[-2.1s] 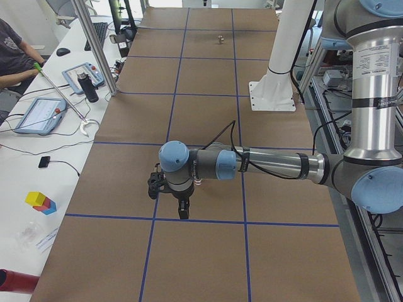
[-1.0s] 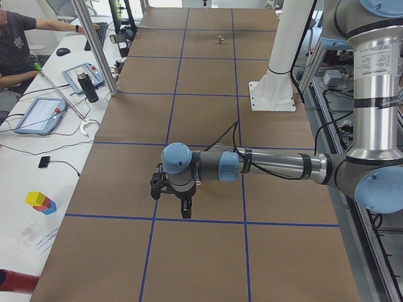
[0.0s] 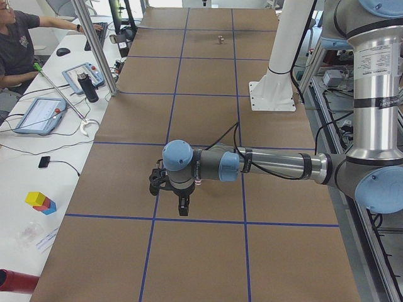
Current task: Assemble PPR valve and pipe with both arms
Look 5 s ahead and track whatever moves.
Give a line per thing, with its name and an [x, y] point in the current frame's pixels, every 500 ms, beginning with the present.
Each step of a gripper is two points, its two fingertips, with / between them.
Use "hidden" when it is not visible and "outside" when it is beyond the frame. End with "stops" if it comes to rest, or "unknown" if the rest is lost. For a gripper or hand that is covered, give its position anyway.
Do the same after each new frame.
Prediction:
white PPR pipe fitting: [198, 177] [198, 177] [198, 177] [198, 177] [198, 177] [198, 177] [198, 177] [198, 177] [198, 177] [197, 173] [193, 157]
robot's left gripper: [185, 211]/[187, 189] [185, 199]/[186, 179] [189, 183]/[190, 165] [194, 181]/[195, 164] [201, 181]/[201, 165] [201, 179]/[202, 166] [201, 179]/[202, 166] [201, 180]/[201, 167] [200, 181]/[200, 168] [199, 178]/[200, 171] [197, 169]/[198, 163]

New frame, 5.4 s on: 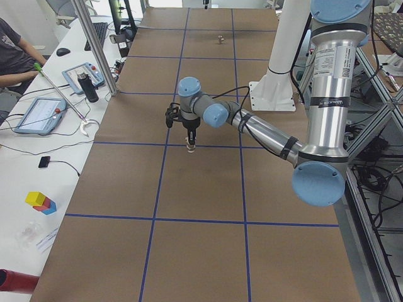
white PPR pipe fitting: [191, 145] [197, 118] [202, 93] [203, 92] [204, 91] stops
robot's left gripper: [193, 144]/[193, 138] [199, 108]/[199, 103] [204, 91]/[204, 87] [205, 86]/[205, 83] [206, 86]/[205, 82] [207, 87]/[207, 83] [208, 87]/[207, 83] [209, 87]/[208, 84] [209, 87]/[208, 84] [208, 88]/[207, 81] [207, 90]/[206, 81]

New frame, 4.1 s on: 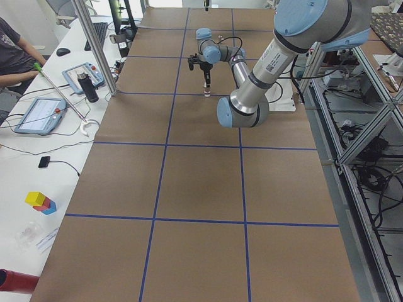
robot's left gripper: [209, 87]/[208, 84] [208, 88]/[207, 79] [207, 92]/[207, 82] [209, 99]/[209, 89] [211, 112]/[212, 101] [211, 117]/[212, 105] stops
robot's right gripper: [207, 11]/[206, 7] [207, 11]/[205, 7] [207, 16]/[205, 12] [210, 25]/[209, 21] [214, 33]/[213, 28] [218, 38]/[217, 33] [221, 39]/[220, 34] [221, 40]/[220, 34] [221, 41]/[220, 35] [221, 40]/[221, 38] [219, 40]/[219, 39]

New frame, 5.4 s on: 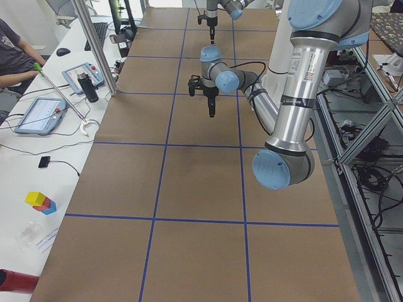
robot's left gripper: [212, 117]/[211, 104] [211, 124]/[210, 111] [205, 131]/[205, 119] stops
robot's right gripper: [213, 44]/[213, 42] [202, 55]/[203, 53] [199, 69]/[201, 67] [200, 74]/[201, 72] [204, 77]/[205, 75] [206, 78]/[207, 75] stops

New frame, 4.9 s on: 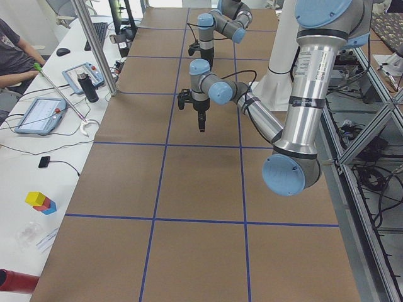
robot's left gripper: [202, 132]/[203, 119] [203, 132]/[203, 119] [203, 132]/[203, 119] [203, 132]/[203, 119] [203, 131]/[203, 119] [203, 131]/[203, 119] [203, 131]/[203, 118] [200, 129]/[202, 116] [186, 151]/[192, 135] [173, 187]/[181, 168] [173, 202]/[179, 180]
robot's right gripper: [208, 78]/[209, 76] [208, 79]/[209, 76] [208, 79]/[209, 76] [207, 79]/[208, 77] [207, 80]/[208, 78] [207, 81]/[208, 78] [205, 81]/[209, 73] [201, 60]/[205, 54] [197, 35]/[199, 29] [194, 13]/[195, 8] [198, 8]/[198, 3]

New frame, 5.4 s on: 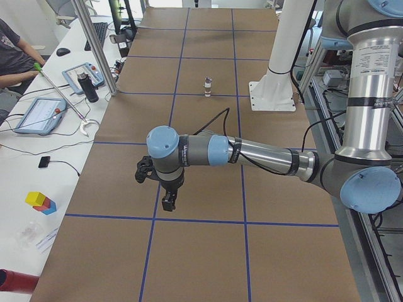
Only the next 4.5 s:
robot's left gripper: [173, 208]/[180, 186] [174, 220]/[181, 197] [180, 223]/[186, 200] [182, 217]/[186, 194] [185, 213]/[188, 191] stops

